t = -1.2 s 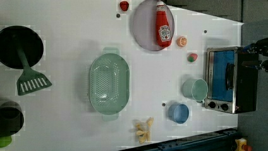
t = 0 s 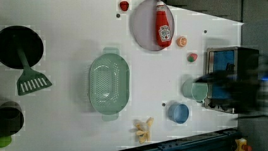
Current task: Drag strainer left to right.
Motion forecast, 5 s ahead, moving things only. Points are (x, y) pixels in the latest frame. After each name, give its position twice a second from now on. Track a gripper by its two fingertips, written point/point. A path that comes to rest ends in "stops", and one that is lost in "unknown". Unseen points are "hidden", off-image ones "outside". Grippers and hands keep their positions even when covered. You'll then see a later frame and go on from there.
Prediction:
green oval strainer: (109, 84) (109, 84) (110, 85) (112, 85) (112, 85) (119, 80) (133, 74) (146, 75) (159, 77) (174, 78) (181, 81)
black robot gripper: (194, 81)/(206, 101) (127, 96)/(141, 116) (121, 88)/(130, 107) (115, 79)/(119, 99) (113, 75)/(116, 94) (122, 69)/(123, 88) (135, 65)/(136, 83) (147, 66)/(147, 84) (161, 68)/(160, 85) (174, 71)/(174, 87) (179, 74)/(181, 90)

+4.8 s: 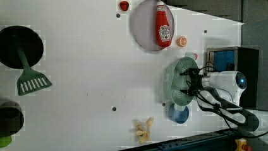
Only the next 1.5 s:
black robot gripper: (180, 75)/(180, 91) (180, 74)/(183, 90) (204, 74)/(212, 92) (260, 77)/(267, 94)

